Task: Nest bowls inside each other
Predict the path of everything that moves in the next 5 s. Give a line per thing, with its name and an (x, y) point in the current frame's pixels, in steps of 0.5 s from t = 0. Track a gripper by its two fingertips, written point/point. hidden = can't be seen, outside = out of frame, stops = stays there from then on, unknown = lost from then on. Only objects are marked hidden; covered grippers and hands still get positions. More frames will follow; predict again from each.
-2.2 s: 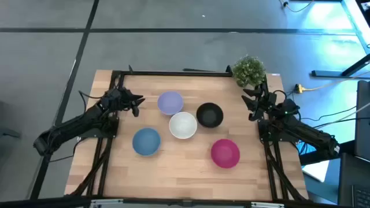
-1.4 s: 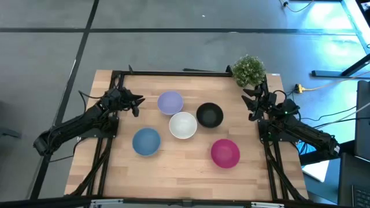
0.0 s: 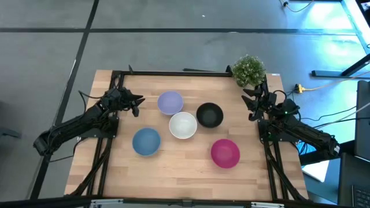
robot's left gripper: (143, 97)/(145, 99) (143, 97)/(145, 99) (143, 97)/(145, 99) (143, 97)/(145, 99) (143, 97)/(145, 99) (143, 97)/(145, 99) (143, 97)/(145, 99) (142, 93)/(144, 95) (142, 86)/(144, 88) (143, 86)/(145, 89) (150, 91)/(152, 95)
robot's right gripper: (242, 96)/(243, 90) (242, 94)/(244, 88) (241, 89)/(243, 84) (243, 84)/(246, 81) (236, 87)/(237, 85) (232, 89)/(233, 87) (230, 90)/(231, 88) stops

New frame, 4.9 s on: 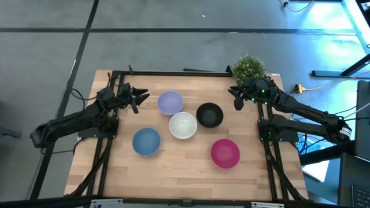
black bowl: (210, 115) (210, 115) (210, 115) (210, 115) (210, 115) (210, 115) (213, 117) (210, 114) (203, 111) (190, 122) (182, 128)
robot's right gripper: (228, 90)/(230, 88) (227, 99)/(228, 96) (217, 107)/(218, 105) (218, 107)/(219, 105) (218, 108)/(220, 106) (218, 109)/(219, 107) (219, 108)/(219, 107) (216, 103)/(216, 103) (205, 100)/(205, 100) (188, 113)/(188, 113) (183, 114)/(183, 114)

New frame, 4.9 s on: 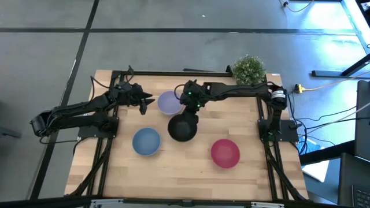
robot's right gripper: (183, 115)/(183, 115) (183, 114)/(183, 114) (180, 113)/(180, 112) (182, 96)/(183, 94) (181, 99)/(181, 98) (180, 99)/(181, 97) (179, 99)/(180, 98) (176, 96)/(177, 95) (179, 93)/(179, 92) (180, 94)/(181, 93) (180, 97)/(180, 96)

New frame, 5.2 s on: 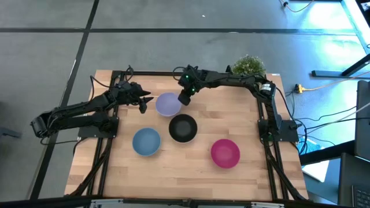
black bowl: (183, 128) (183, 128) (183, 128) (183, 128) (184, 130) (188, 132) (191, 134) stops
white bowl: (183, 129) (183, 129) (183, 129) (183, 129) (184, 131) (188, 133) (191, 135) stops
lavender bowl: (168, 104) (168, 105) (167, 106) (166, 106) (168, 110) (174, 109) (180, 103) (186, 110) (191, 126) (190, 129) (191, 130)
robot's right gripper: (179, 97)/(180, 96) (178, 99)/(179, 99) (177, 102)/(178, 101) (176, 101)/(177, 99) (175, 106)/(176, 104) (174, 103)/(174, 103) (179, 91)/(179, 91) (194, 98)/(194, 97) (193, 112)/(193, 112) (191, 117)/(191, 116) (191, 120)/(191, 119)

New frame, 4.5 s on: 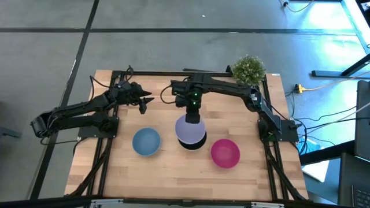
robot's right gripper: (191, 117)/(191, 116) (191, 120)/(191, 119) (193, 123)/(193, 123) (193, 120)/(193, 120) (194, 120)/(194, 119) (194, 121)/(194, 117) (202, 117)/(203, 112) (215, 121)/(215, 116) (227, 139)/(227, 134) (229, 143)/(229, 138) (230, 143)/(231, 139)

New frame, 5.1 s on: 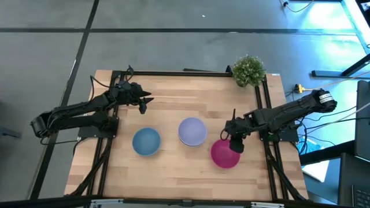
black bowl: (193, 132) (193, 132) (193, 132) (191, 132) (188, 132) (184, 131) (182, 131) (182, 131) (184, 132) (188, 131) (188, 131)
white bowl: (193, 133) (193, 133) (193, 133) (191, 133) (188, 133) (184, 132) (182, 132) (182, 132) (184, 133) (188, 132) (188, 132)
lavender bowl: (193, 131) (193, 131) (193, 131) (191, 131) (188, 131) (184, 130) (182, 129) (182, 129) (184, 132) (189, 129) (188, 130)
magenta bowl: (225, 153) (227, 153) (224, 142) (209, 134) (199, 132) (191, 131) (185, 130) (183, 129) (184, 131) (190, 128) (189, 129)
robot's right gripper: (231, 143)/(231, 139) (231, 142)/(231, 141) (225, 131)/(225, 131) (210, 120)/(210, 119) (197, 116)/(197, 116) (189, 118)/(189, 118) (184, 117)/(184, 117) (182, 117)/(182, 116) (183, 119)/(183, 119) (189, 116)/(189, 116) (190, 115)/(190, 115)

